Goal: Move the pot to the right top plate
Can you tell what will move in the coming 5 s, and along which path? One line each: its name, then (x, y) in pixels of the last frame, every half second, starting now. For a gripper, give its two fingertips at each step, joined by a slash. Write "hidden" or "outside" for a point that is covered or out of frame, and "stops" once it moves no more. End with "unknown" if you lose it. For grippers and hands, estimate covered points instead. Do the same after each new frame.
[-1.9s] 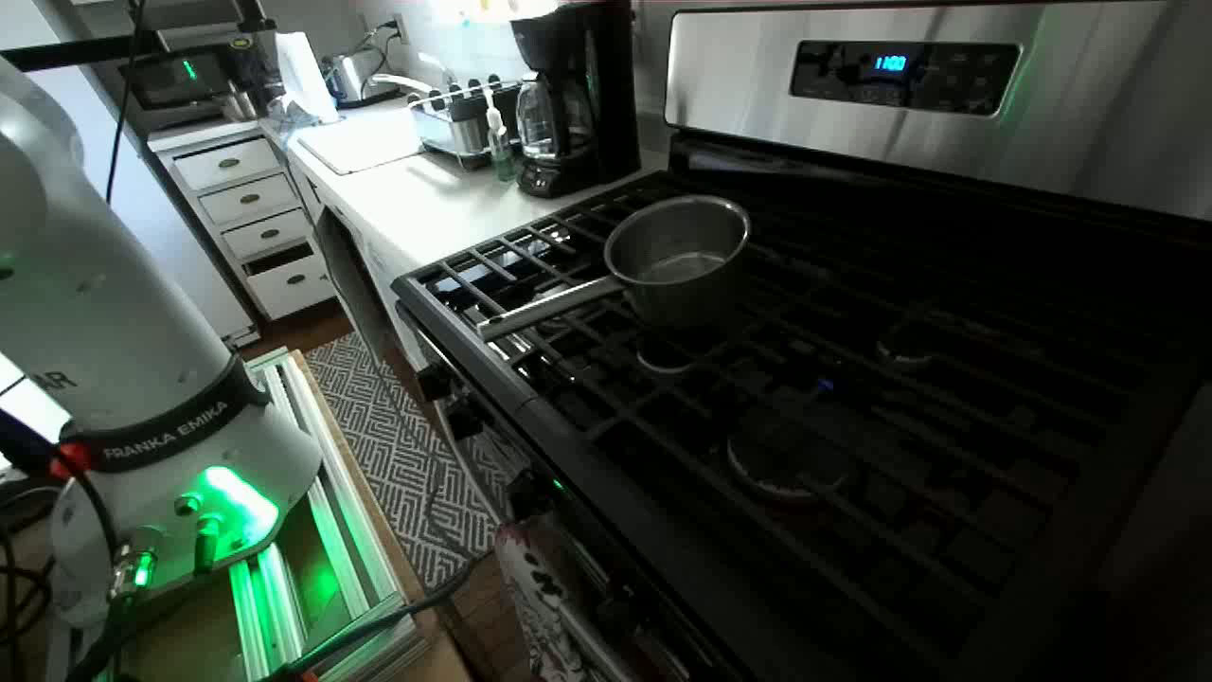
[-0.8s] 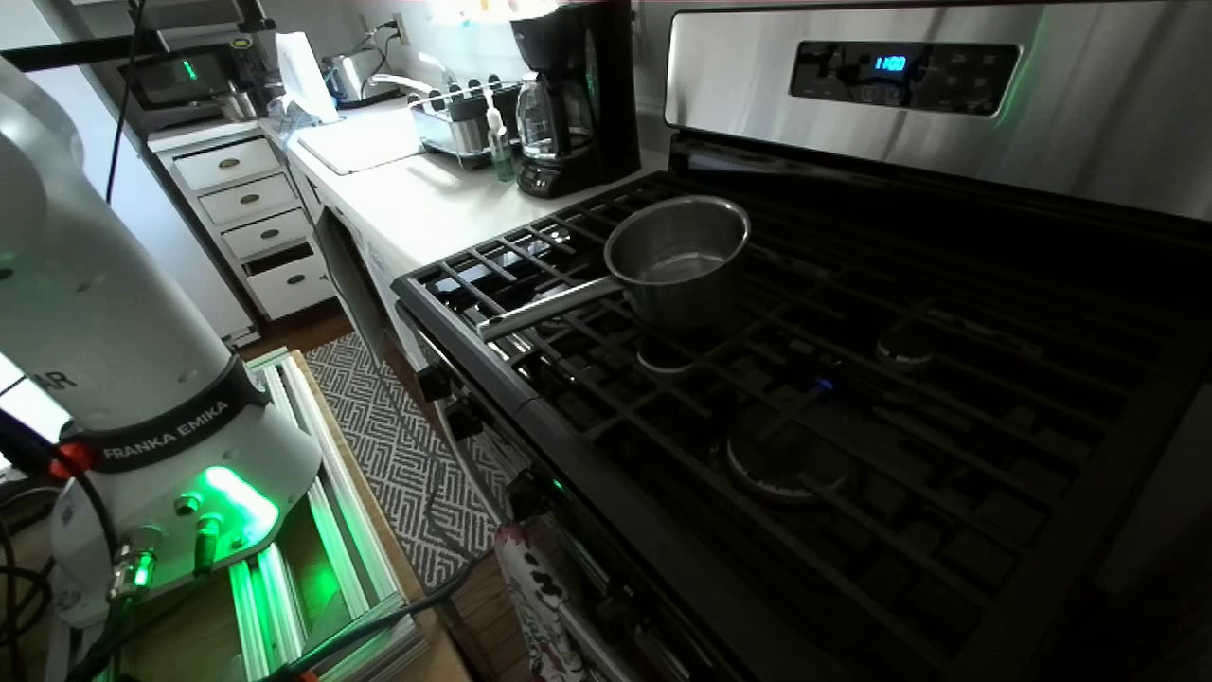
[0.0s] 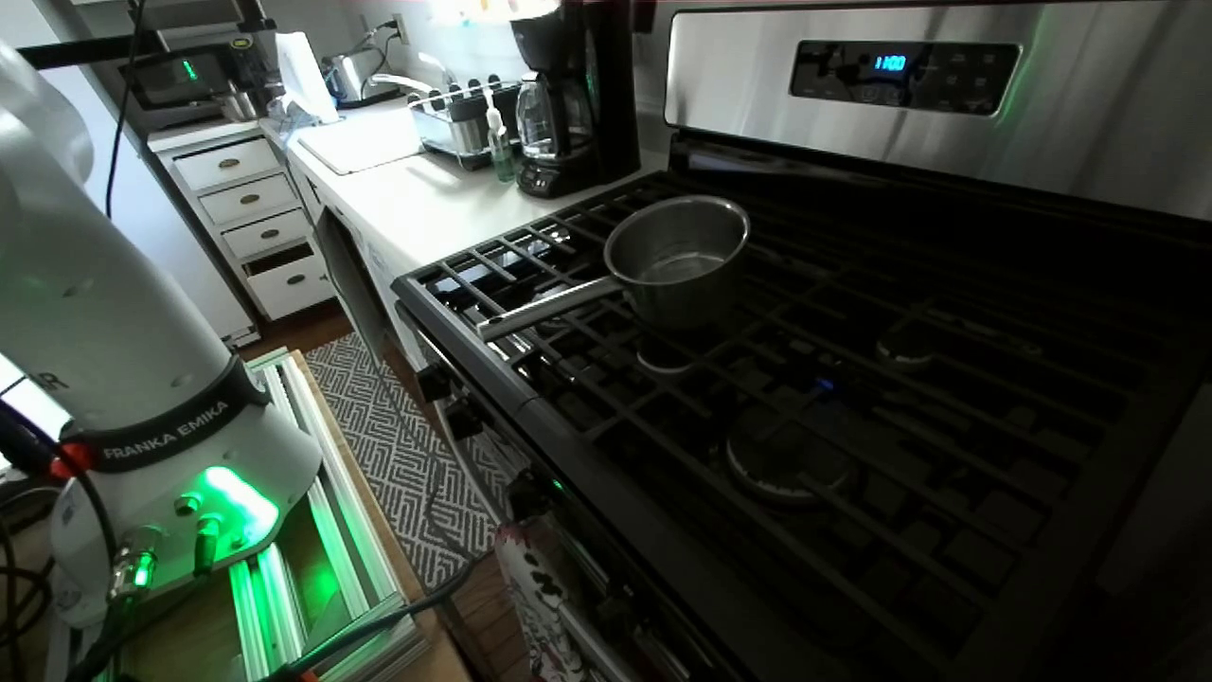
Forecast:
gripper: (644, 36)/(580, 26) (746, 142)/(667, 125) (759, 158)/(679, 141) (708, 212)/(630, 184) (688, 233)/(609, 205) (635, 242)/(557, 219) (604, 276)/(531, 251) (592, 304)/(525, 277) (589, 323)/(539, 300) (585, 325)/(550, 308) (582, 323)/(564, 312)

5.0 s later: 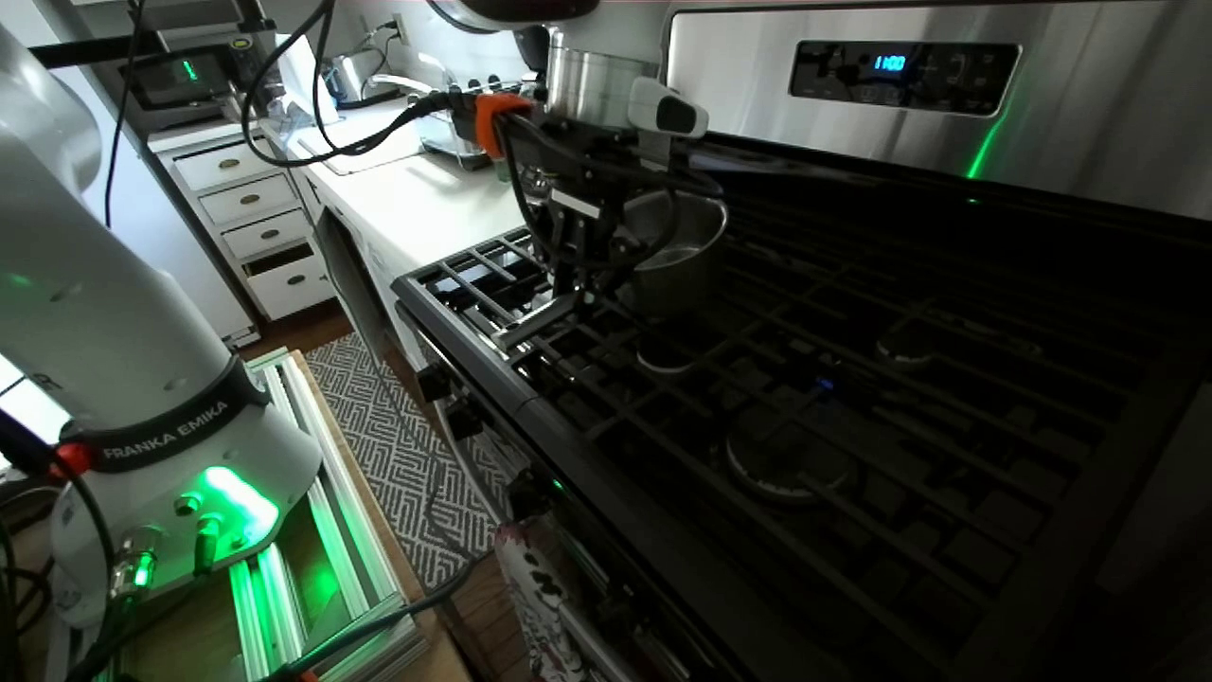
steel saucepan: (646, 261) (648, 260) (665, 262) (683, 264) (691, 265) (709, 265) (745, 264) (781, 265) (809, 272) (841, 280) (881, 292)
gripper: (582, 323)/(564, 312) (584, 319)/(566, 309) (588, 313)/(572, 302) (607, 304)/(591, 293) (611, 301)/(595, 290) (625, 297)/(609, 284) (656, 296)/(641, 283) (691, 286)/(675, 273) (712, 299)/(697, 286) (739, 306)/(723, 292) (768, 316)/(752, 301)

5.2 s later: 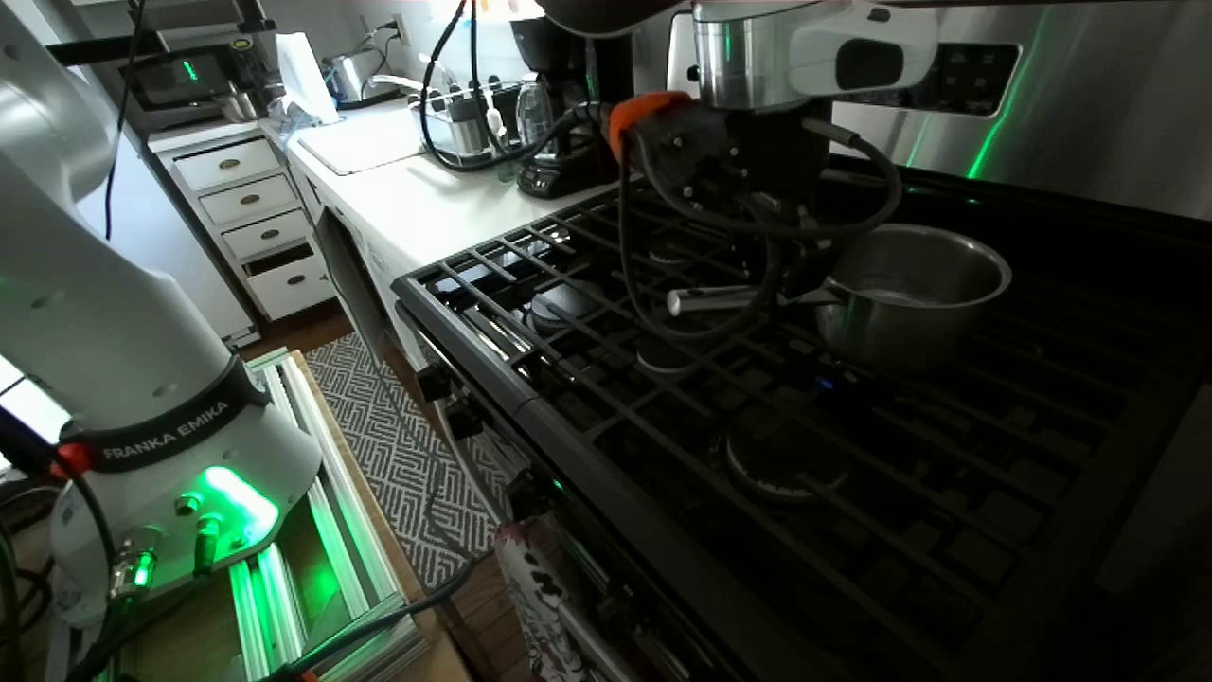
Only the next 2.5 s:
gripper: (782, 323)/(765, 308) (795, 327)/(777, 311) (792, 329)/(768, 311) (830, 313)/(770, 272) (915, 185)/(819, 154) (927, 43)/(819, 36)

